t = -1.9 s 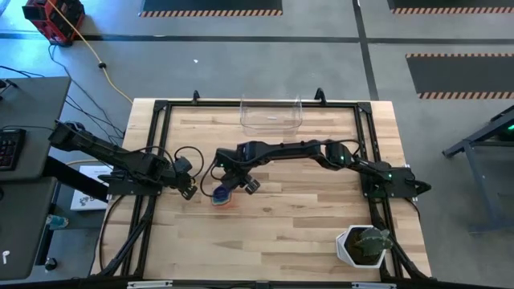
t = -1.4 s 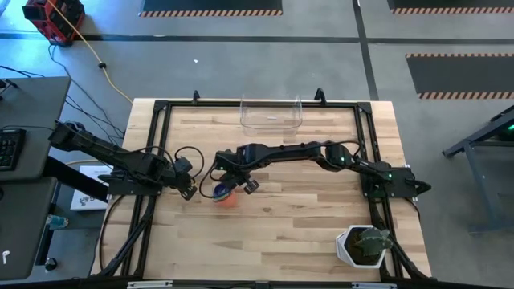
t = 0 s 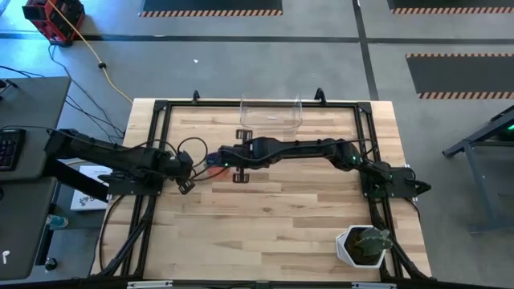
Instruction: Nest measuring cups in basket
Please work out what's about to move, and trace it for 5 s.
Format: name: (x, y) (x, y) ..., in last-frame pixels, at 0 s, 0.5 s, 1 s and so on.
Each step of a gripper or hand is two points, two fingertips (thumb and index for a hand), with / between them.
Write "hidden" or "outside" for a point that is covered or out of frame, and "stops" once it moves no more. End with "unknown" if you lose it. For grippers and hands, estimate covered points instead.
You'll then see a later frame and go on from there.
stack of colorful measuring cups: (223, 165) (231, 143) (248, 112) (259, 100) (262, 104) (263, 108) (263, 112) stops
robot's left gripper: (187, 174)/(189, 177) (194, 167)/(196, 170) (202, 160)/(204, 163) (200, 151)/(202, 153) (199, 146)/(202, 148) (198, 145)/(201, 147) stops
robot's right gripper: (235, 155)/(235, 153) (246, 139)/(246, 138) (262, 112)/(263, 111) (284, 97)/(284, 96) (278, 101)/(278, 100) (276, 101)/(276, 100) stops

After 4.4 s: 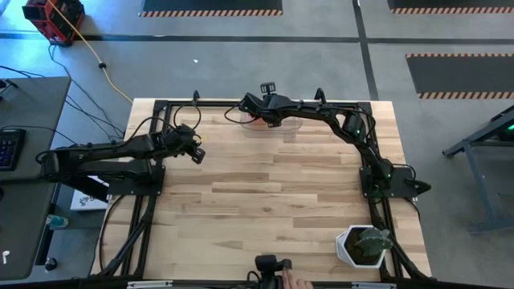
robot's left gripper: (196, 141)/(199, 143) (196, 142)/(199, 144) (197, 142)/(199, 144) (197, 142)/(199, 144) (196, 142)/(199, 144) (196, 142)/(199, 144) (207, 148)/(209, 150) (210, 150)/(211, 153) (207, 152)/(207, 155) stops
robot's right gripper: (273, 101)/(272, 99) (272, 102)/(272, 99) (272, 103)/(271, 100) (273, 105)/(272, 100) (274, 111)/(273, 105) (272, 110)/(272, 104) (250, 122)/(253, 116) (233, 127)/(236, 122) (246, 119)/(250, 112) (295, 113)/(298, 106) (315, 139)/(317, 133)

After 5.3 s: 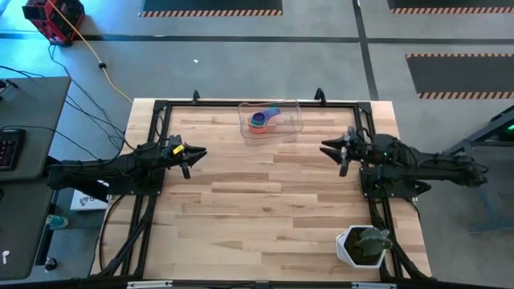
hand on the left: outside outside outside outside outside outside (0, 270)/(5, 256) (0, 261)/(4, 247) (0, 224)/(3, 211) (0, 201)/(3, 187) (0, 200)/(3, 186)
robot's right gripper: (319, 147)/(321, 142) (320, 155)/(321, 150) (319, 160)/(319, 155) stops

